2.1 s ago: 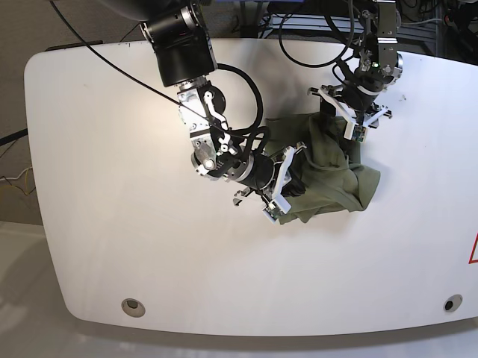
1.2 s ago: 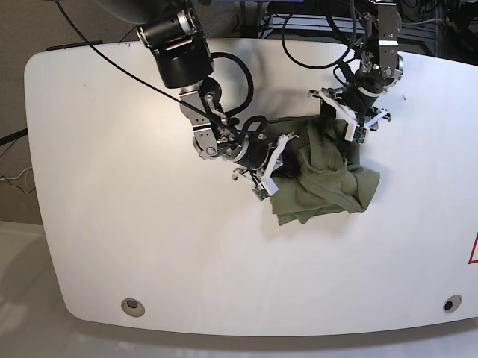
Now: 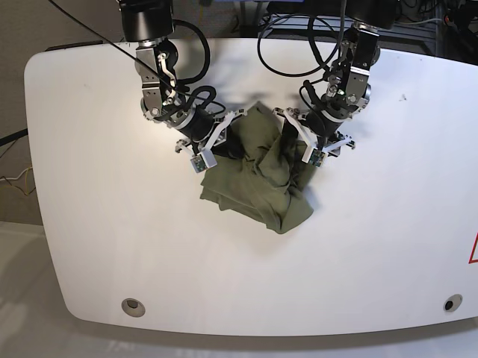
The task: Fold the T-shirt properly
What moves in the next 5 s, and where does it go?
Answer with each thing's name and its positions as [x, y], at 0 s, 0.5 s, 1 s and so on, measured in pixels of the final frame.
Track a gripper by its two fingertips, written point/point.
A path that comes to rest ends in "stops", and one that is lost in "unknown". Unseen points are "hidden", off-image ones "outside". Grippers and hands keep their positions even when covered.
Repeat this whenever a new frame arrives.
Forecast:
olive green T-shirt: [258, 169] [254, 161] [258, 161] [255, 157] [252, 152] [264, 151] [275, 150] stops
robot's left gripper: [307, 151]/[288, 143] [311, 157]/[292, 148] [313, 171]/[294, 163] [306, 178]/[288, 168] [311, 177]/[293, 166] [332, 169]/[314, 157] [339, 168]/[321, 156] [340, 174]/[322, 162] [334, 192]/[314, 179] [373, 191]/[351, 183] [399, 171]/[377, 167]
robot's right gripper: [236, 153]/[236, 153] [247, 133]/[246, 133] [265, 119]/[264, 120] [288, 118]/[288, 118] [295, 119]/[294, 119] [288, 122]/[287, 122] [291, 127]/[290, 128] [290, 127]/[289, 127] [288, 127]/[287, 127] [288, 128]/[287, 128] [289, 135]/[288, 136]

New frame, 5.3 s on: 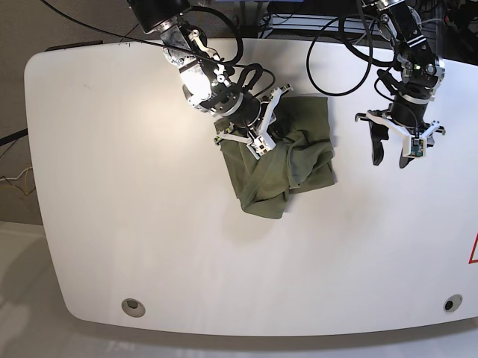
robot's left gripper: [399, 168]/[377, 165] [397, 163]/[375, 160] [392, 151]/[371, 148] [389, 149]/[368, 146] [384, 150]/[363, 147] [383, 150]/[362, 147] [385, 150]/[365, 147] [386, 150]/[365, 147] [386, 150]/[365, 146] [386, 147]/[365, 143] [385, 143]/[365, 140]
robot's right gripper: [282, 136]/[281, 137] [281, 137]/[281, 137] [287, 147]/[287, 147] [269, 154]/[268, 155] [274, 140]/[257, 150] [279, 142]/[262, 151] [279, 145]/[263, 153] [279, 153]/[278, 153] [307, 167]/[307, 167] [315, 175]/[315, 175] [313, 190]/[312, 190]

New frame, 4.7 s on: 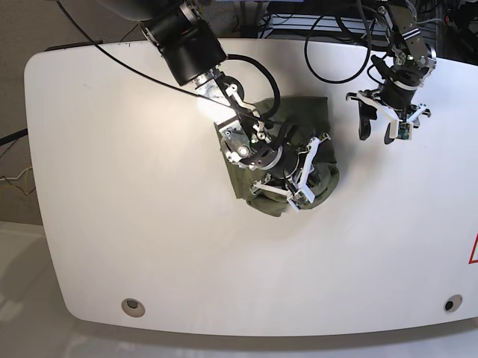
olive green T-shirt: [279, 151] [280, 154] [281, 155] [281, 154] [282, 156] [283, 158] [283, 158] [283, 158] [283, 158] [284, 159] [288, 161]
robot's right gripper: [316, 181]/[316, 182] [314, 199]/[314, 199] [314, 208]/[314, 209] [314, 206]/[310, 209] [325, 217]/[304, 230] [310, 231]/[295, 238] [277, 210]/[277, 210] [275, 208]/[275, 208] [272, 203]/[272, 203] [270, 198]/[269, 199] [279, 210]/[279, 211]

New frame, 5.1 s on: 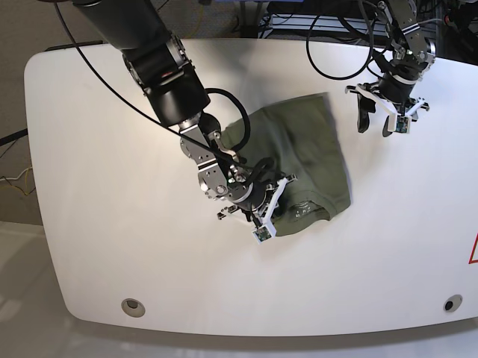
olive green T-shirt: [289, 162] [289, 162] [289, 162] [289, 162] [289, 162] [289, 162] [291, 163] [292, 167] [297, 179] [301, 194] [302, 204]
robot's left gripper: [384, 136]/[363, 132] [383, 134]/[363, 131] [389, 146]/[367, 141] [360, 152]/[338, 144] [317, 150]/[295, 141] [307, 124]/[287, 117] [321, 125]/[301, 118] [327, 133]/[308, 125] [333, 146]/[314, 139] [333, 161]/[314, 155] [337, 174]/[318, 167]
robot's right gripper: [278, 215]/[278, 215] [272, 231]/[271, 231] [259, 210]/[259, 210] [268, 197]/[268, 197] [260, 180]/[259, 181] [256, 172]/[256, 172] [242, 163]/[242, 164] [240, 159]/[239, 159] [240, 169]/[240, 169] [248, 188]/[248, 188] [248, 200]/[248, 200]

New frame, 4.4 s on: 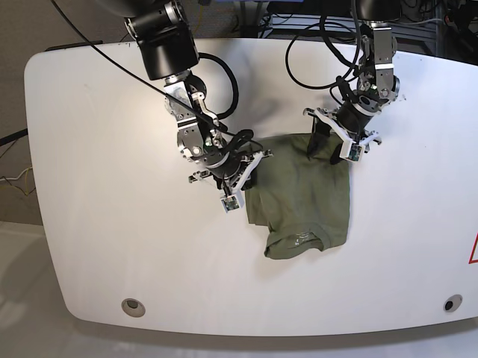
olive green T-shirt: [300, 192] [302, 202] [305, 206] [309, 203] stops
robot's left gripper: [333, 158]/[314, 151] [336, 171]/[317, 164] [338, 177]/[320, 170] [358, 195]/[337, 186] [379, 189]/[357, 181] [454, 132]/[432, 131] [450, 56]/[430, 57] [403, 11]/[385, 12] [357, 10]/[341, 9] [344, 5]/[328, 3] [358, 22]/[341, 18]
robot's right gripper: [247, 184]/[246, 184] [249, 199]/[248, 199] [240, 206]/[240, 206] [228, 210]/[228, 210] [195, 216]/[194, 217] [97, 171]/[96, 171] [38, 87]/[38, 87] [51, 27]/[51, 27] outside [140, 4]/[139, 3] outside

